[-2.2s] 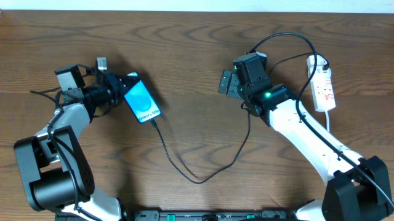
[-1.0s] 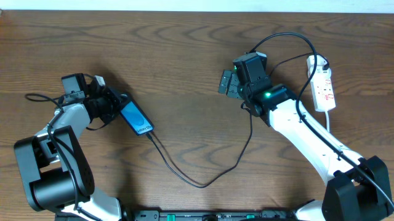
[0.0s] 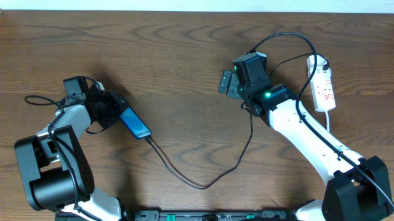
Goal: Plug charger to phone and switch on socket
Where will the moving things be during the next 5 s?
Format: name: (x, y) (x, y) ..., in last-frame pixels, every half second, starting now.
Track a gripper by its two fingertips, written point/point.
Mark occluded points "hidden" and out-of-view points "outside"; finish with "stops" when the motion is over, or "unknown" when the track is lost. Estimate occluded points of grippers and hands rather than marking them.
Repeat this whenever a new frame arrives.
robot's left gripper: (126, 106)/(126, 105) (124, 110)/(125, 109) (124, 111)/(124, 110) (122, 113)/(127, 106) (121, 113)/(128, 105) (121, 113)/(128, 105) (121, 113)/(129, 103) (120, 114)/(130, 102) (120, 114)/(131, 101) stops

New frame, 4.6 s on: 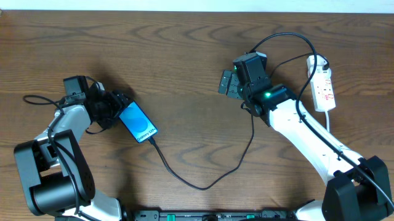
robot's left gripper: (119, 114)/(131, 100) (118, 114)/(132, 98) (118, 114)/(132, 97) (118, 114)/(132, 97) (118, 114)/(132, 97) (116, 115)/(131, 98) (114, 115)/(126, 101) (113, 118)/(129, 100) (110, 106)/(135, 94) (113, 104)/(146, 105) (107, 108)/(142, 108)

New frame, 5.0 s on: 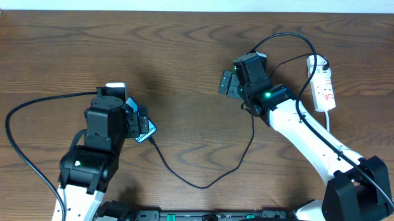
robot's right gripper: (224, 78)/(253, 85) (224, 78)/(253, 85) (224, 78)/(253, 85) (245, 83)/(276, 88) (312, 76)/(343, 91) (320, 81)/(347, 96) (323, 70)/(349, 83) (332, 67)/(362, 77) (325, 74)/(353, 82) (319, 75)/(345, 80) (315, 72)/(338, 74)

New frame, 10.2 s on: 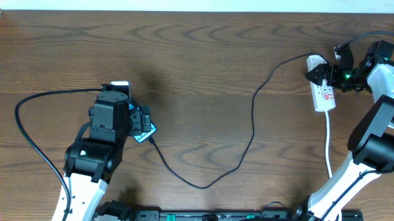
robot's right gripper: (309, 73)/(330, 77) (309, 72)/(330, 77) (312, 72)/(334, 80) (324, 72)/(348, 82) (336, 63)/(364, 76) (341, 60)/(369, 74) stops

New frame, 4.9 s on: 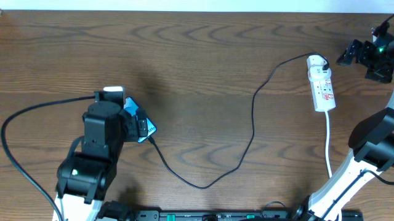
robot's left gripper: (105, 111)/(140, 111) (107, 109)/(142, 108) (106, 113)/(140, 112) (107, 118)/(140, 116) (105, 122)/(137, 120) (106, 126)/(138, 124) (100, 127)/(132, 123) (98, 128)/(130, 124) (97, 127)/(130, 124) (101, 126)/(134, 125) (101, 126)/(134, 125)

